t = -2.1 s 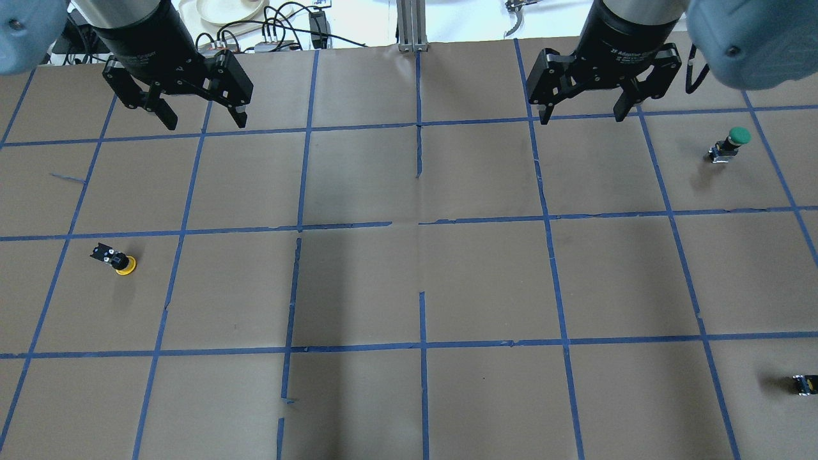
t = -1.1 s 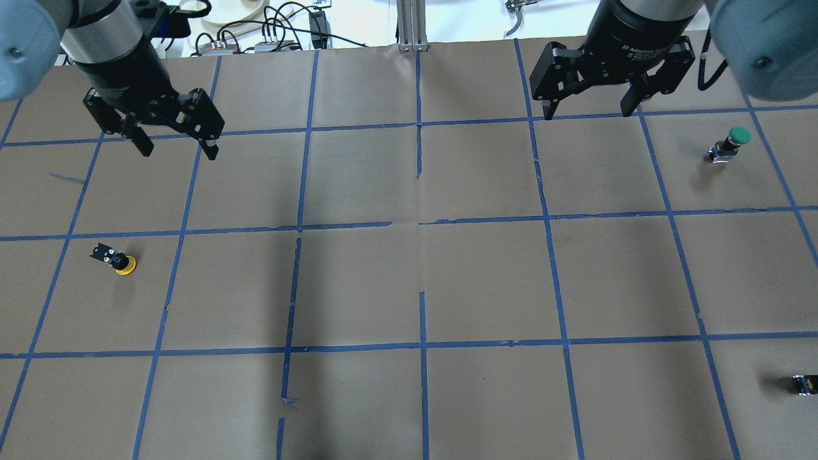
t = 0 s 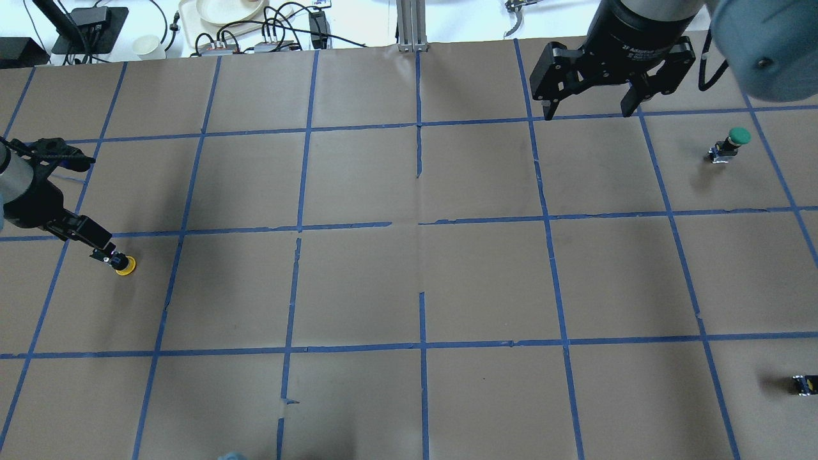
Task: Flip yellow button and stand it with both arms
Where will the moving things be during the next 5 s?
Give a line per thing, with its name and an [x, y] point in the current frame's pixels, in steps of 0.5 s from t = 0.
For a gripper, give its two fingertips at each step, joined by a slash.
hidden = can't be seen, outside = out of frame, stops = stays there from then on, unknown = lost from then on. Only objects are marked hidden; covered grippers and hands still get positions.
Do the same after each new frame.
yellow push button: [114, 259] [114, 259] [114, 259] [114, 259] [128, 245] [216, 205] [316, 172] [384, 122] [418, 96] [422, 97] [425, 96]
robot's left gripper: [69, 235]/[109, 248] [78, 242]/[113, 258] [88, 246]/[119, 261] [96, 250]/[119, 261] [111, 238]/[125, 245] [198, 201]/[212, 202] [306, 171]/[314, 161] [377, 126]/[377, 106] [406, 106]/[403, 82] [410, 106]/[406, 82] [415, 108]/[412, 84]
robot's right gripper: [549, 114]/[621, 112] [549, 114]/[620, 112] [549, 114]/[620, 112] [548, 114]/[619, 112] [547, 115]/[618, 113] [548, 115]/[619, 113] [547, 112]/[616, 113] [562, 95]/[622, 118] [547, 69]/[576, 128] [524, 27]/[533, 104] [480, 61]/[492, 132]

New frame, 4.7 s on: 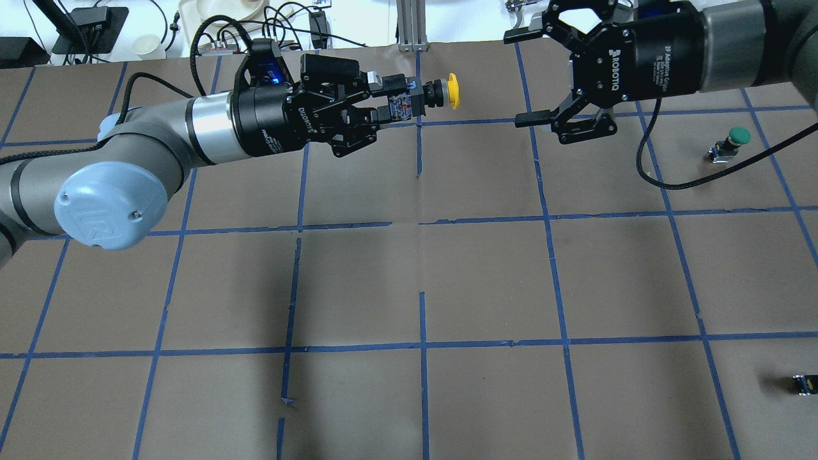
yellow push button: [424, 97] [426, 95] [428, 93] [429, 92] [429, 92] [429, 89] [467, 97] [527, 143] [596, 208] [673, 238] [741, 243]
robot's left gripper: [412, 107]/[409, 83] [416, 105]/[412, 80] [417, 103]/[413, 78] [418, 101]/[413, 76] [417, 100]/[413, 75] [416, 104]/[410, 67] [401, 110]/[393, 48] [366, 143]/[385, 100] [311, 166]/[348, 137] [263, 154]/[312, 135] [206, 144]/[268, 135]
robot's right gripper: [503, 41]/[514, 117] [459, 76]/[475, 145] [444, 64]/[457, 134] [444, 54]/[454, 123] [438, 73]/[443, 107] [437, 71]/[443, 105] [470, 75]/[478, 105] [530, 129]/[547, 143] [596, 204]/[610, 195] [672, 239]/[673, 220] [755, 251]/[749, 229]

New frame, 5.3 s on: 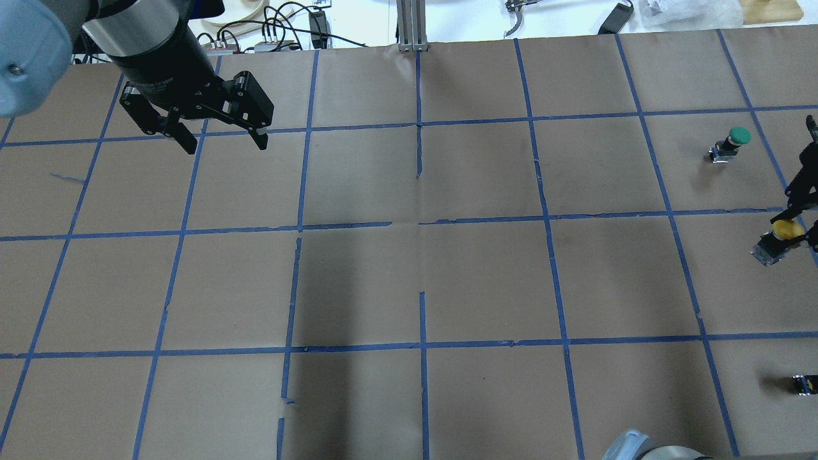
yellow push button: [776, 243] [783, 248] [773, 255] [771, 259] stops
robot's left gripper: [197, 148]/[262, 143] [181, 140]/[247, 138] [173, 137]/[241, 134] [174, 138]/[242, 132] [172, 136]/[241, 130] [172, 135]/[240, 129] [171, 134]/[240, 128] [170, 129]/[239, 123] stops
robot's right gripper: [786, 247]/[777, 225] [799, 252]/[780, 234] [790, 258]/[768, 246] [791, 267]/[769, 253] [814, 265]/[771, 236] outside/[802, 184] outside/[773, 139] [744, 160]/[709, 116] [659, 156]/[642, 107] [586, 145]/[605, 102] [564, 127]/[613, 98]

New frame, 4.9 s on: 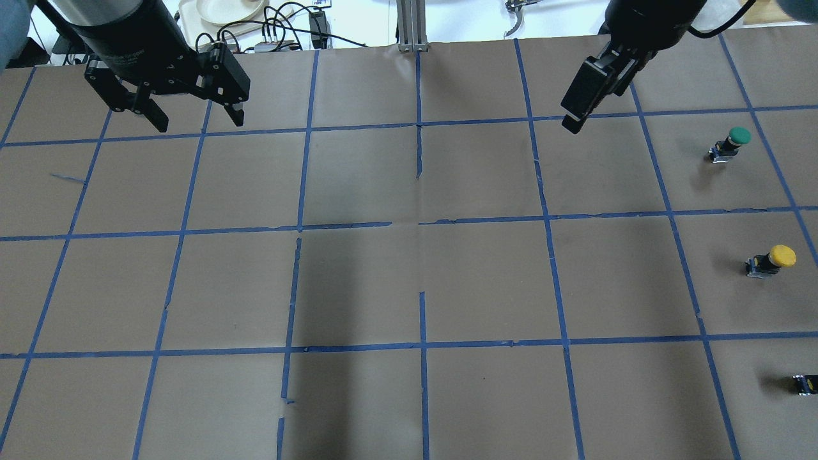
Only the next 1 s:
robot's right gripper: [570, 128]/[612, 94] [555, 123]/[623, 114] [564, 129]/[639, 129]

